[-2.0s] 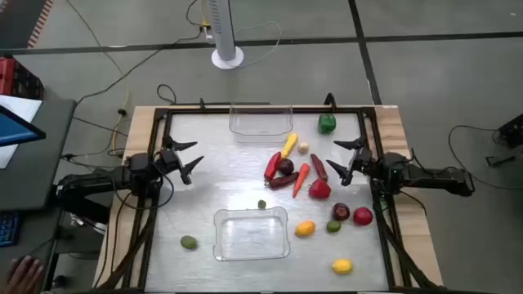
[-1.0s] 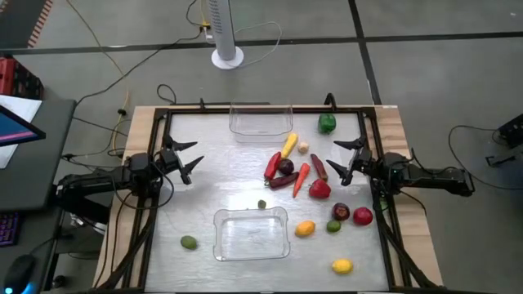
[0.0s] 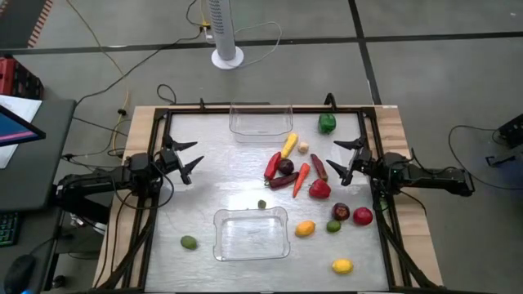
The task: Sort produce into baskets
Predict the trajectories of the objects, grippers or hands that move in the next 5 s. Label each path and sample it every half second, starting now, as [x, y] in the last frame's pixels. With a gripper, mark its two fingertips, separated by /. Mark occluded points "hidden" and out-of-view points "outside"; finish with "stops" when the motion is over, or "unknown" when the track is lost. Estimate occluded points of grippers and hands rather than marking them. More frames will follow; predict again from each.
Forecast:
dark purple onion: [285, 167] [285, 167] [285, 167] [285, 167] [285, 167] [285, 167] [285, 167] [285, 167] [285, 167] [281, 156] [272, 128]
robot's left gripper: [198, 144]/[204, 156] [198, 144]/[203, 158] [192, 141]/[193, 152] [176, 129]/[170, 134] [183, 128]/[180, 129] [181, 126]/[176, 127] [196, 129]/[201, 133] [203, 133]/[208, 137] stops
robot's right gripper: [326, 161]/[334, 142] [326, 161]/[334, 142] [326, 161]/[334, 142] [345, 148]/[340, 137] [354, 141]/[342, 137] [350, 132]/[341, 132] [316, 142]/[327, 133] [293, 170]/[303, 156] [280, 175]/[290, 161] [278, 174]/[286, 162] [265, 134]/[276, 121]

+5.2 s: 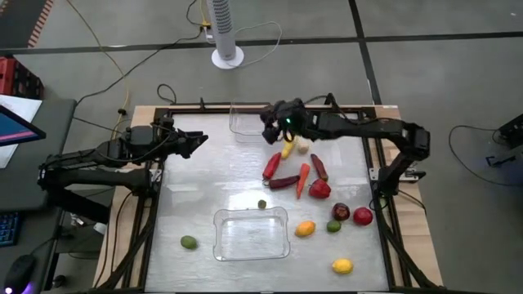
purple eggplant: [282, 182] [282, 182] [282, 182] [282, 182] [283, 182] [270, 144] [261, 123] [258, 124] [258, 124] [258, 124] hidden
robot's left gripper: [203, 133]/[208, 136] [203, 133]/[208, 136] [203, 134]/[208, 137] [207, 135]/[213, 139] [209, 137]/[215, 141] [207, 133]/[212, 136] [209, 137]/[214, 140] [209, 137]/[214, 140] [210, 138]/[214, 140] [201, 127]/[201, 129] [196, 121]/[194, 125]
robot's right gripper: [265, 119]/[276, 108] [264, 114]/[278, 101] [281, 149]/[291, 135] [282, 194]/[285, 177] [284, 191]/[286, 184] [266, 146]/[271, 138] [261, 125]/[267, 119] [260, 168]/[258, 154] [274, 174]/[269, 158] [274, 172]/[272, 164] [254, 132]/[257, 122]

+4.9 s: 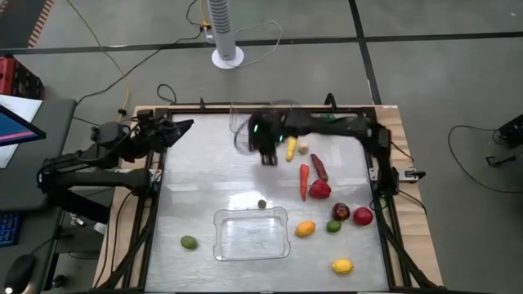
garlic bulb: [303, 148] [303, 148] [303, 148] hidden hidden hidden [289, 121] [272, 117] [267, 132] [266, 136] [264, 136]
robot's left gripper: [194, 121]/[192, 125] [199, 124]/[197, 127] [201, 126]/[200, 130] [208, 129]/[209, 133] [208, 130]/[209, 133] [208, 130]/[209, 133] [206, 125]/[208, 128] [208, 128]/[208, 131] stops
robot's right gripper: [260, 148]/[261, 138] [266, 114]/[273, 104] [286, 134]/[293, 122] [297, 150]/[306, 139] [299, 156]/[306, 147] [298, 151]/[302, 146] [279, 123]/[285, 118] [273, 121]/[283, 115] [287, 141]/[299, 135] [285, 146]/[300, 141] [283, 152]/[297, 147]

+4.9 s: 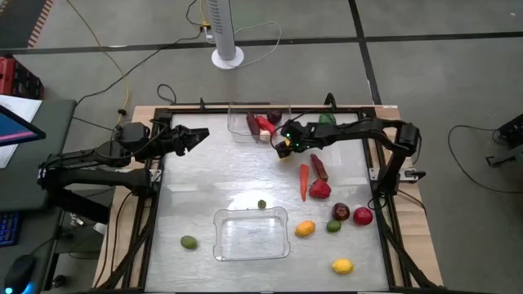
yellow corn cob: [288, 146] hidden hidden [280, 111] [267, 122] [265, 124] [266, 124] [266, 124] [266, 124] [253, 125] [249, 127]
reddish-brown sweet potato: [319, 167] [319, 167] [319, 167] [319, 167] [319, 167] [319, 167] [319, 167] [319, 169] [297, 114] [275, 123] [278, 124]
robot's right gripper: [282, 150]/[296, 145] [286, 156]/[293, 153] [299, 137]/[305, 133] [276, 112]/[283, 109] [267, 115]/[279, 109] [307, 153]/[318, 143] [314, 172]/[325, 164] [314, 172]/[320, 167] [293, 115]/[302, 110] [262, 96]/[270, 91] [289, 148]/[296, 138]

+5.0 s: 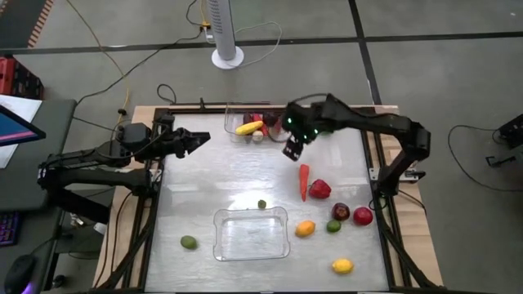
red bell pepper: [320, 189] [320, 189] [320, 189] hidden hidden hidden [269, 126] stops
robot's left gripper: [209, 133]/[210, 136] [209, 134]/[211, 137] [209, 134]/[211, 137] [209, 134]/[211, 137] [209, 133]/[211, 137] [210, 137]/[209, 141] [209, 126]/[213, 126] [218, 125]/[224, 124] [217, 119]/[220, 119] stops
robot's right gripper: [289, 148]/[296, 138] [301, 177]/[312, 167] [317, 195]/[324, 177] [314, 194]/[321, 180] [297, 156]/[306, 143] [264, 112]/[277, 103] [277, 121]/[287, 106] [310, 111]/[322, 101] [320, 127]/[334, 119] [316, 125]/[326, 119] [312, 123]/[318, 117]

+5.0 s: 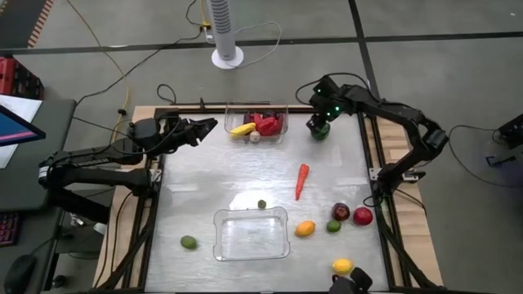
green bell pepper: [320, 130] [320, 131] [320, 132] [307, 129] [285, 124] [266, 121] [254, 123] [245, 126] stops
robot's left gripper: [214, 119]/[217, 121] [214, 120]/[217, 122] [215, 121]/[218, 123] [214, 119]/[217, 120] [215, 120]/[217, 121] [216, 123]/[218, 124] [216, 126]/[220, 129] [215, 126]/[219, 129] [216, 129]/[219, 132] [217, 133]/[220, 137] [217, 133]/[220, 137]
robot's right gripper: [312, 123]/[318, 117] [313, 131]/[323, 118] [315, 140]/[324, 127] [311, 131]/[320, 119] [272, 114]/[281, 102] [266, 119]/[275, 106] [283, 131]/[292, 118] [291, 162]/[302, 150] [295, 176]/[311, 170] [294, 177]/[303, 172] [288, 167]/[294, 163]

